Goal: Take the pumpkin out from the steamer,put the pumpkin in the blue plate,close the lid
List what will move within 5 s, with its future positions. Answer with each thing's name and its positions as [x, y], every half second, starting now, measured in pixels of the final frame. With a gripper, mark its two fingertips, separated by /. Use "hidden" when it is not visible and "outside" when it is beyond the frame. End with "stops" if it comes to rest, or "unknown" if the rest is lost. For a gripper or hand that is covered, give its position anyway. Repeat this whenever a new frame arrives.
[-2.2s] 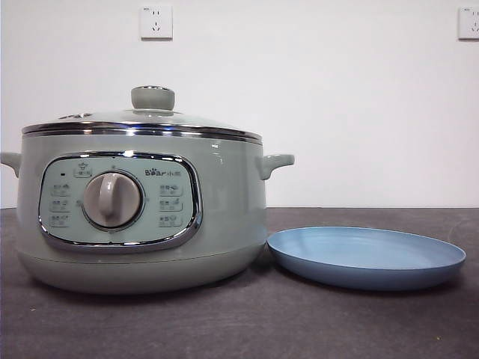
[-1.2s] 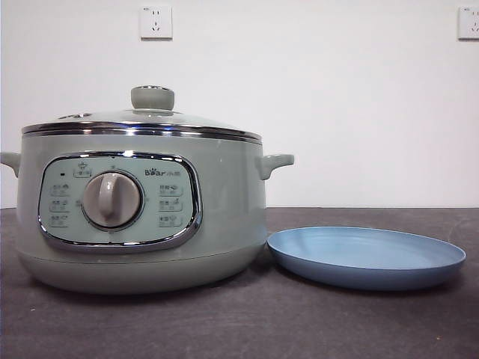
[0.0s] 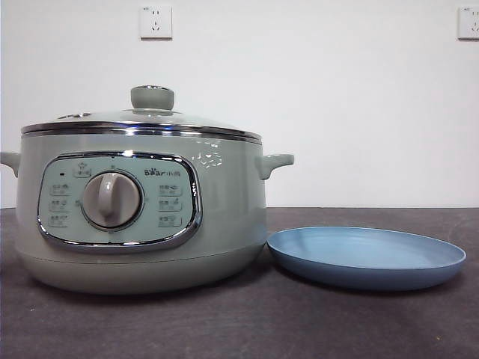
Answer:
glass steamer lid with knob: [141, 120] [141, 120] [141, 120] [141, 120] [141, 120] [141, 120] [141, 120] [141, 120] [131, 96] [85, 35] hidden
left gripper: outside outside outside outside [118, 33]/[160, 3] [127, 74]/[173, 53] [137, 106]/[178, 97] [140, 105]/[171, 101] [127, 76]/[159, 71] outside outside

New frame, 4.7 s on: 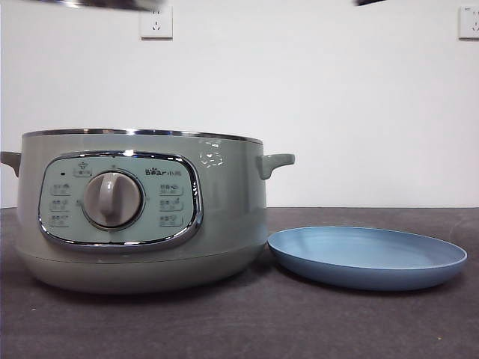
glass steamer lid with knob: [52, 1] hidden hidden hidden hidden hidden [45, 7] [52, 4] [59, 2] [100, 43] [140, 94]
orange pumpkin: hidden hidden hidden hidden hidden [390, 74] [393, 166] [373, 229] [372, 238] stops
left gripper: outside outside outside outside outside outside outside outside outside [116, 35]/[150, 34] [140, 70]/[172, 68]
right gripper: outside [156, 28]/[227, 64] [128, 104]/[196, 128] [104, 181]/[162, 191] [198, 114]/[255, 114] [352, 78]/[420, 62] [357, 167]/[423, 158] [337, 231]/[403, 225] [333, 209]/[406, 213] [381, 64]/[431, 80] outside

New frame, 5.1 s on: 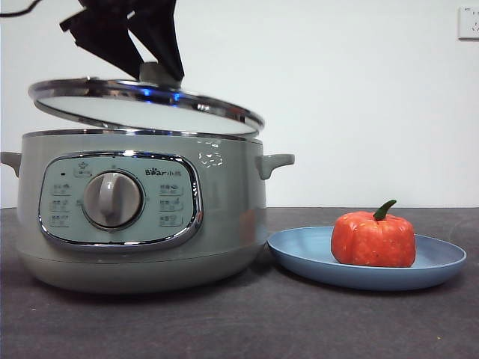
glass steamer lid with knob: [147, 104] [143, 112] [142, 117] stops
left gripper: [148, 82]/[179, 79] [144, 94]/[176, 92] [142, 102]/[174, 100] [141, 103]/[174, 101] [129, 88]/[174, 78] [106, 32]/[158, 11] outside outside outside outside outside

